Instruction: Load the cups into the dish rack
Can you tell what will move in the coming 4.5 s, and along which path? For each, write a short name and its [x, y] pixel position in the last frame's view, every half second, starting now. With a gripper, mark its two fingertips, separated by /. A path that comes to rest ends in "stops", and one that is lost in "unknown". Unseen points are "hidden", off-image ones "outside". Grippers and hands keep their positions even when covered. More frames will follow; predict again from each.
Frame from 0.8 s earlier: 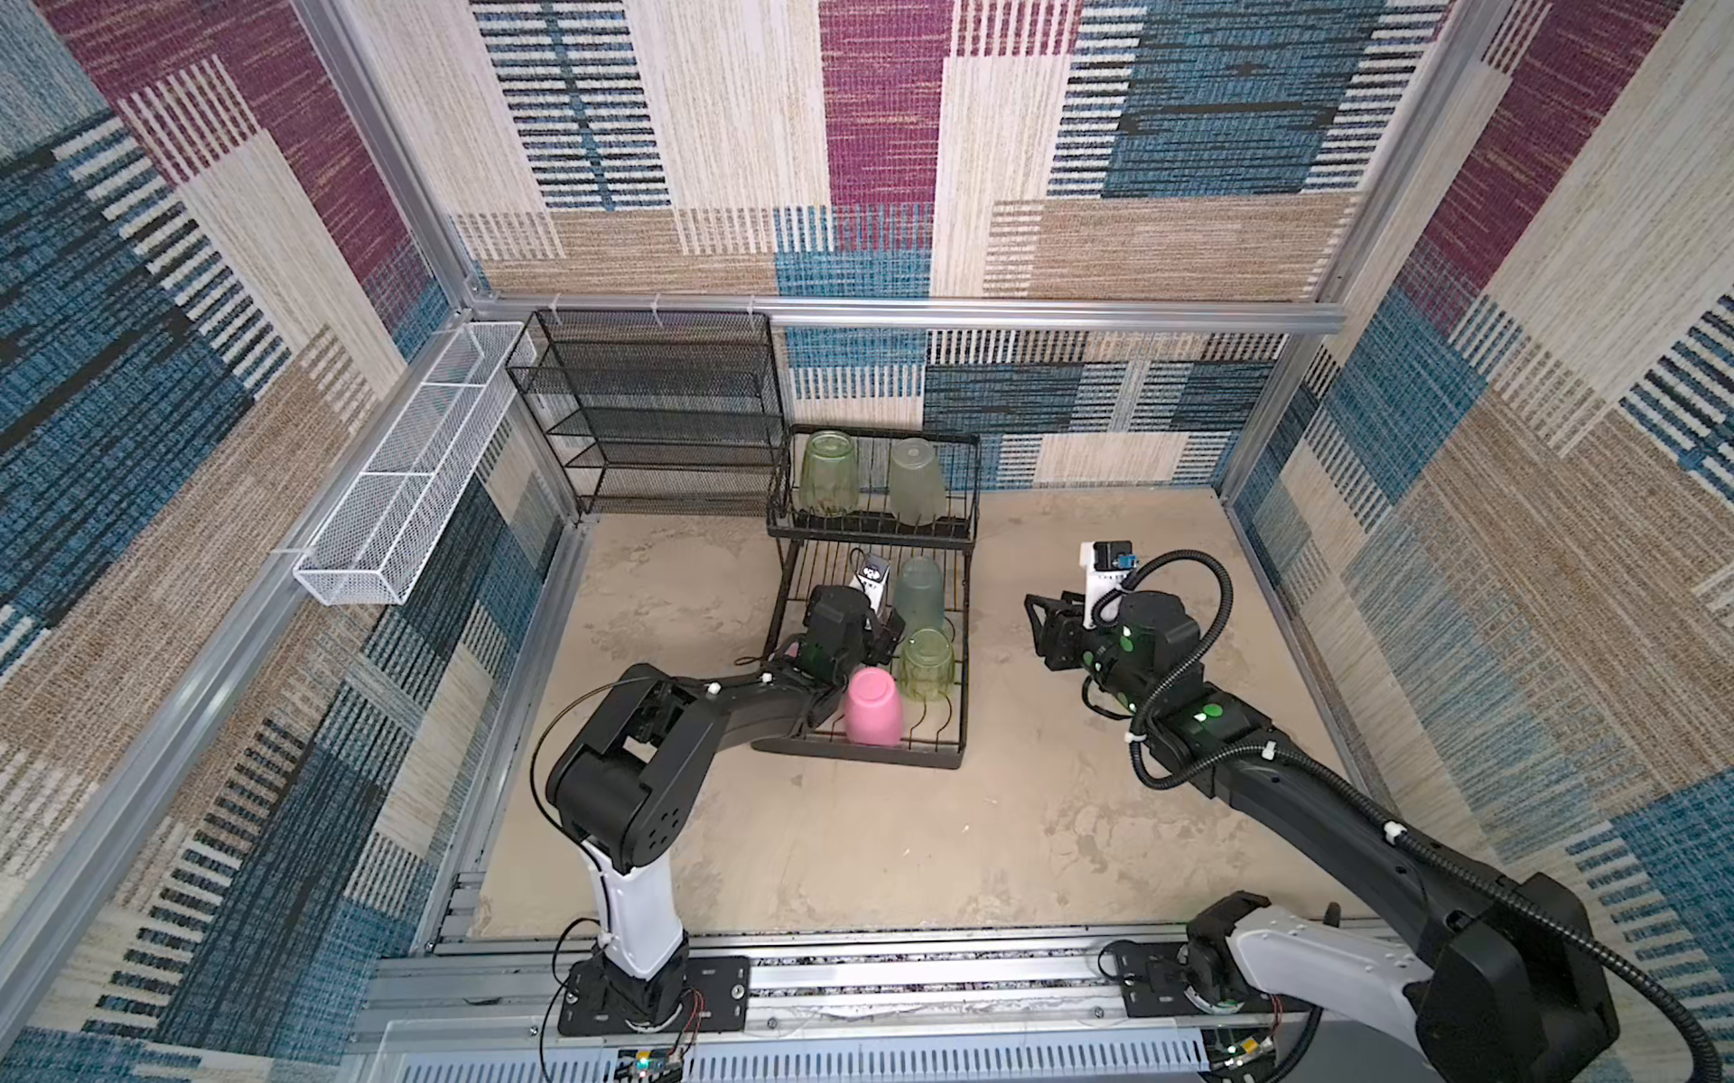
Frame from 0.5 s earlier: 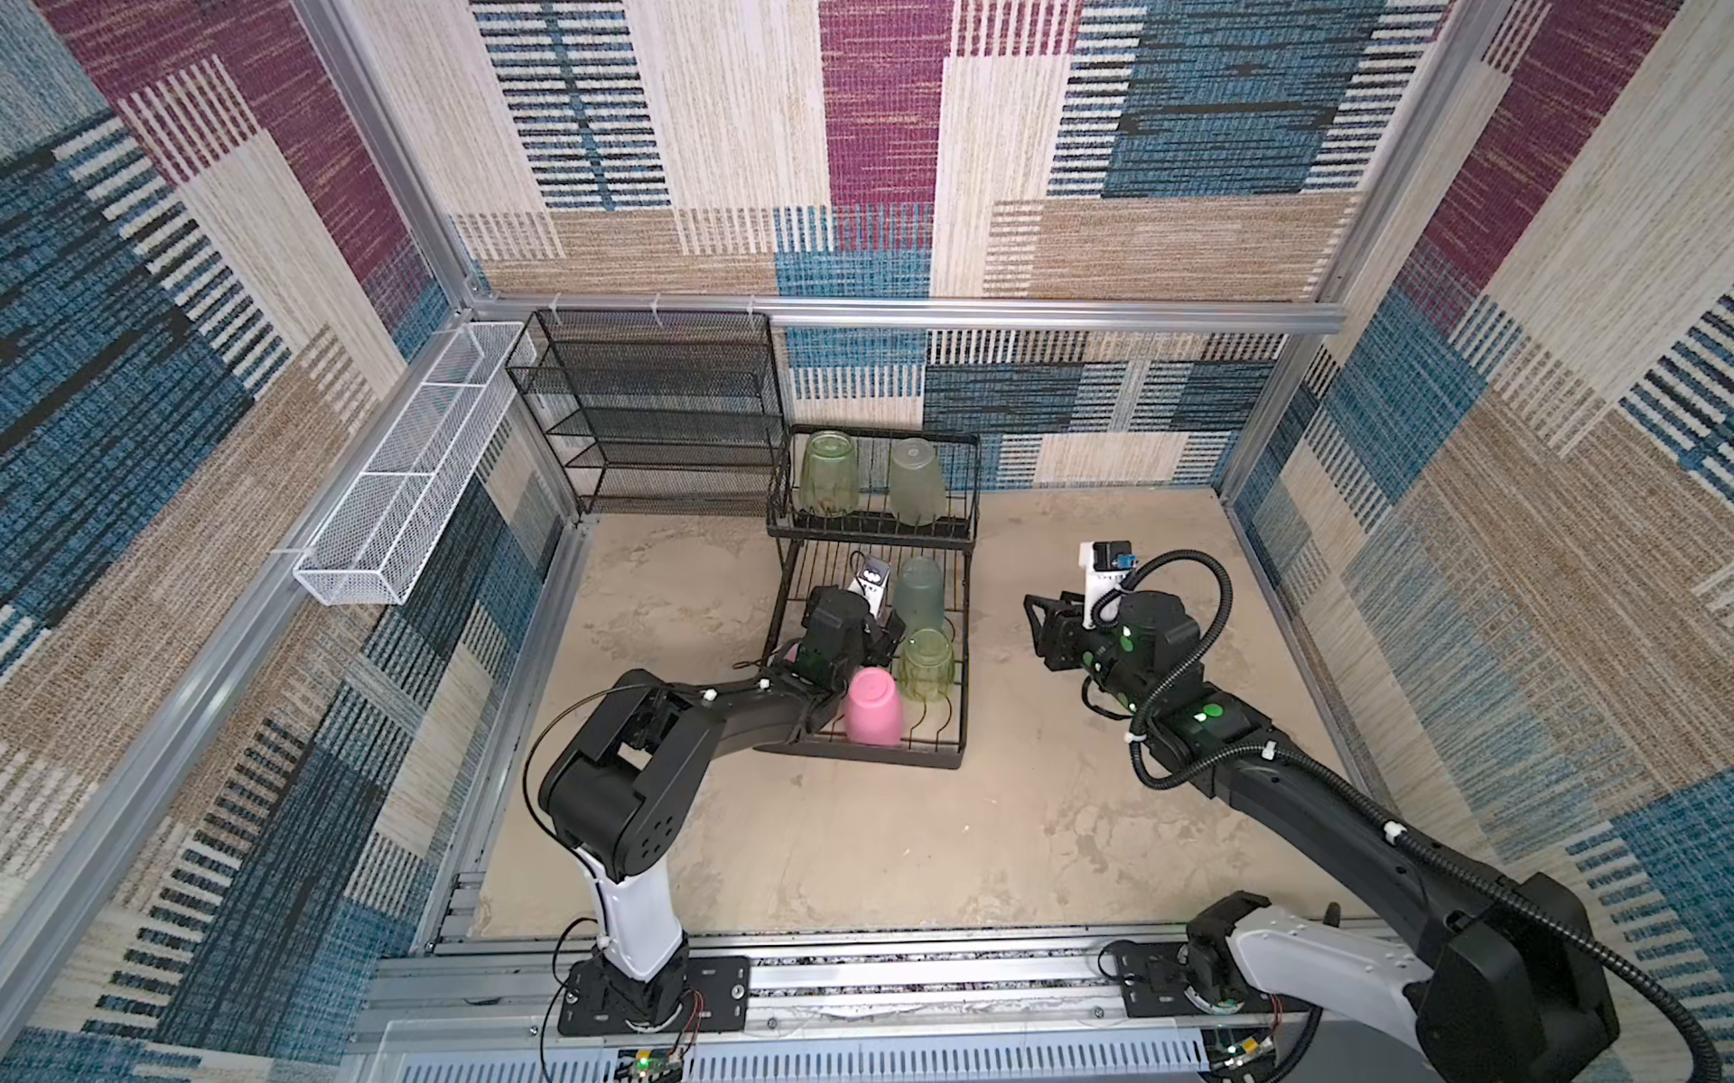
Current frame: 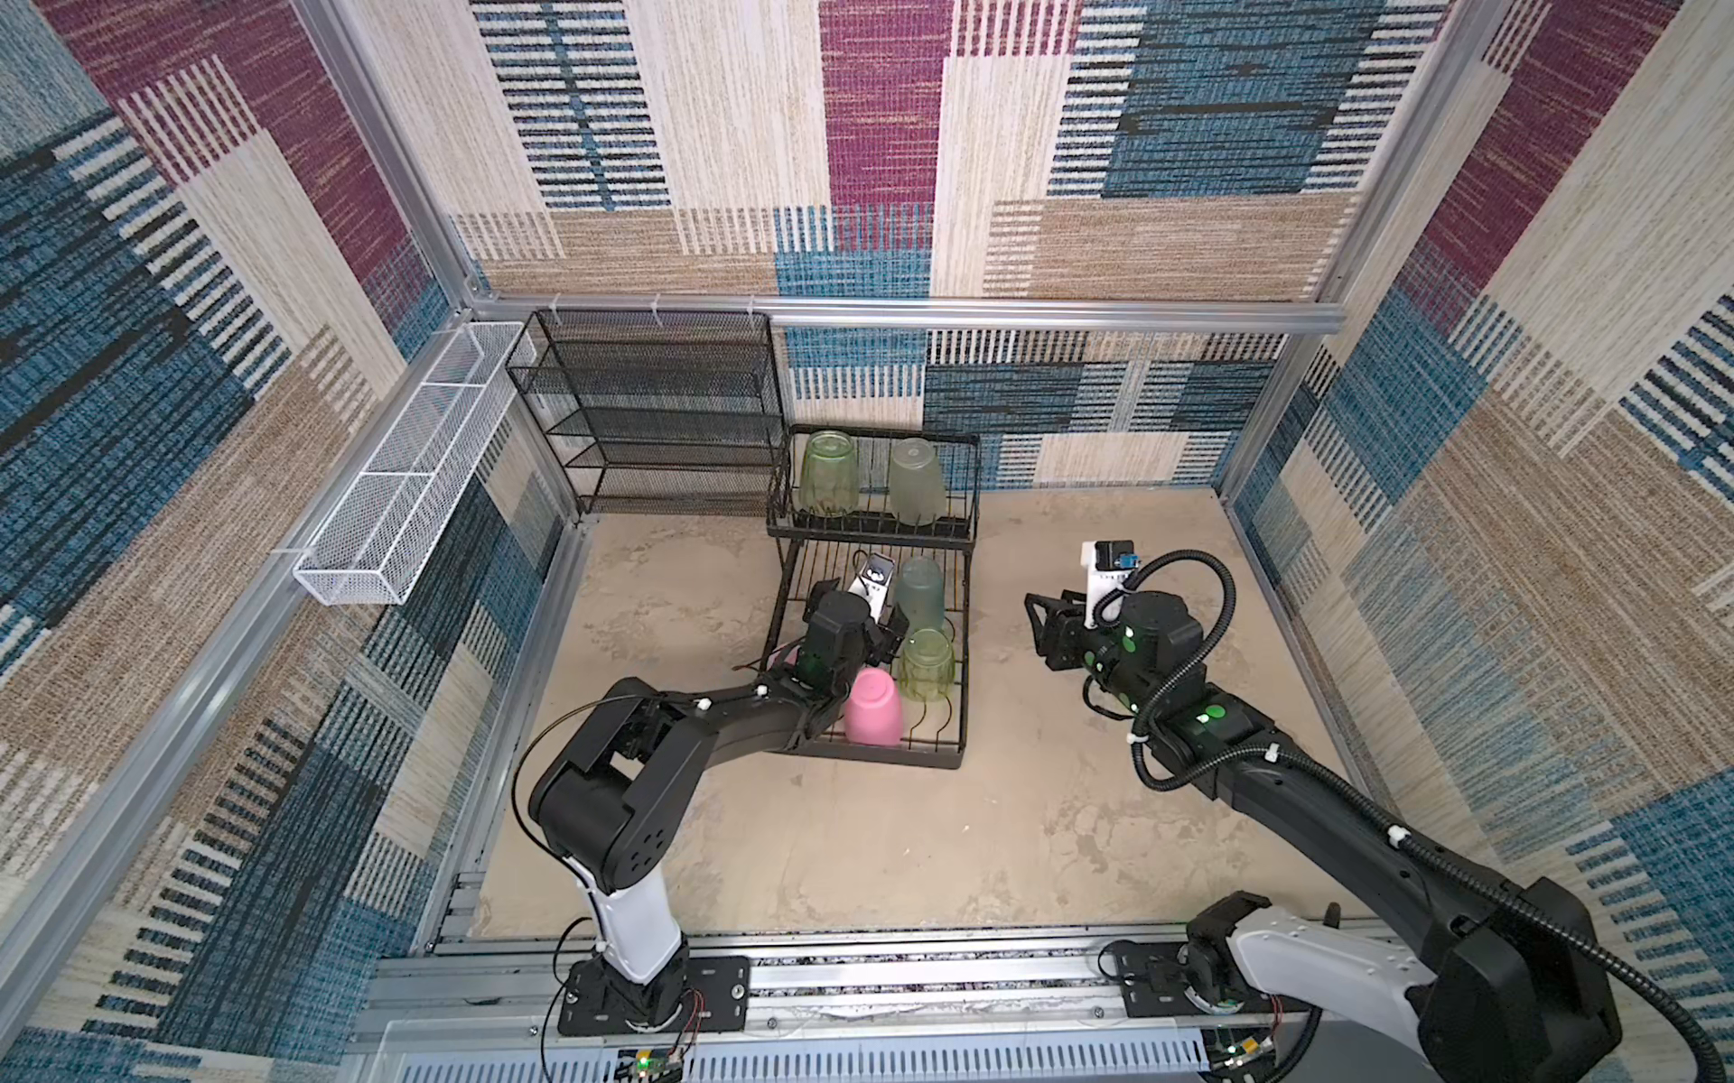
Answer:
robot's left gripper: [841, 582]/[896, 606] [835, 573]/[893, 597] [836, 566]/[898, 591] [805, 554]/[878, 578] [649, 549]/[736, 546] [564, 684]/[633, 648] [596, 673]/[662, 647] [655, 666]/[721, 661] [649, 647]/[716, 643] [649, 650]/[717, 646]
robot's right gripper: [1028, 598]/[1063, 595] [1033, 593]/[1069, 590] [1038, 587]/[1079, 584] [1033, 575]/[1102, 567] [1096, 572]/[1171, 577] [1153, 615]/[1222, 636] [1143, 628]/[1212, 644] [1137, 625]/[1207, 635] [1120, 625]/[1189, 626] [1117, 627]/[1185, 627]

